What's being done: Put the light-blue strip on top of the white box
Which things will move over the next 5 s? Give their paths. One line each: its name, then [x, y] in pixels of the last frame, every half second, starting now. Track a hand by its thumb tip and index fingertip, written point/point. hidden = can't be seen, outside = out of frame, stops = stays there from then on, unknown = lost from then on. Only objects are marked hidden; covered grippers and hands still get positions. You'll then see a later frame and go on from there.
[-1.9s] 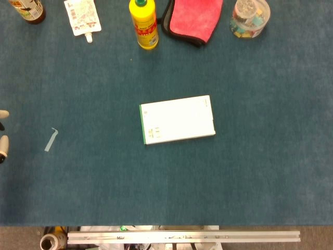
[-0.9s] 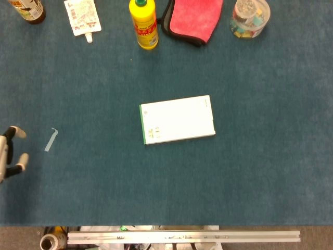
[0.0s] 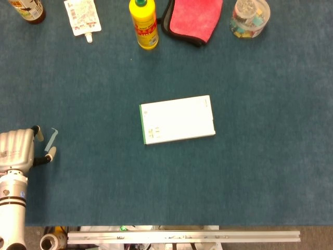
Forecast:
light-blue strip: [52, 140] [52, 140] [52, 140] [49, 139] [51, 139] [52, 140] [56, 136] [79, 122] [116, 117] hidden hidden
left hand: [55, 148]/[42, 140] [57, 146]/[44, 139] [53, 146]/[44, 139] [49, 146]/[44, 139] [56, 144]/[48, 140] [54, 142]/[49, 142] [55, 137]/[53, 138] [75, 124]/[75, 125] [114, 117]/[116, 115] [145, 125]/[148, 123] [156, 122]/[159, 119]

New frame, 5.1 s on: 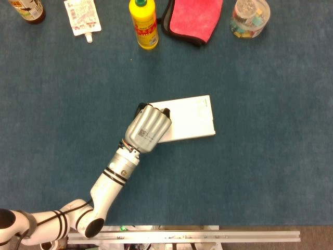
left hand: [158, 121]/[160, 118] [163, 123]/[164, 120] [166, 125]/[168, 121] [166, 127]/[171, 119] [164, 130]/[168, 120] [150, 128]/[156, 110] [118, 115]/[128, 93] [69, 105]/[76, 82] [39, 116]/[44, 94] [23, 122]/[27, 102] [18, 123]/[23, 105]
right hand: outside outside outside outside outside outside [332, 124]/[324, 110] [270, 116]/[243, 106] [235, 121]/[213, 114] [210, 125]/[190, 121] [196, 129]/[179, 125]

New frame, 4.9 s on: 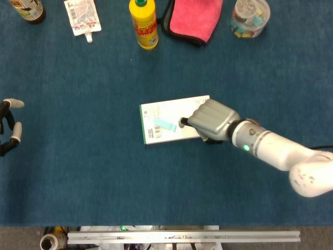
left hand: [18, 123]/[23, 105] [17, 123]/[21, 105] [18, 124]/[22, 105] [17, 124]/[22, 105] [16, 124]/[21, 105] [14, 124]/[19, 106] [13, 125]/[17, 106] [12, 125]/[16, 106] [13, 125]/[17, 106] [13, 125]/[17, 106] [8, 123]/[12, 104]
right hand: [198, 129]/[181, 126] [188, 130]/[172, 125] [191, 130]/[176, 126] [190, 130]/[175, 126] [188, 132]/[174, 127] [186, 133]/[172, 128] [184, 132]/[170, 127] [187, 133]/[172, 128] [190, 133]/[176, 127] [192, 132]/[178, 127] [213, 119]/[197, 110]

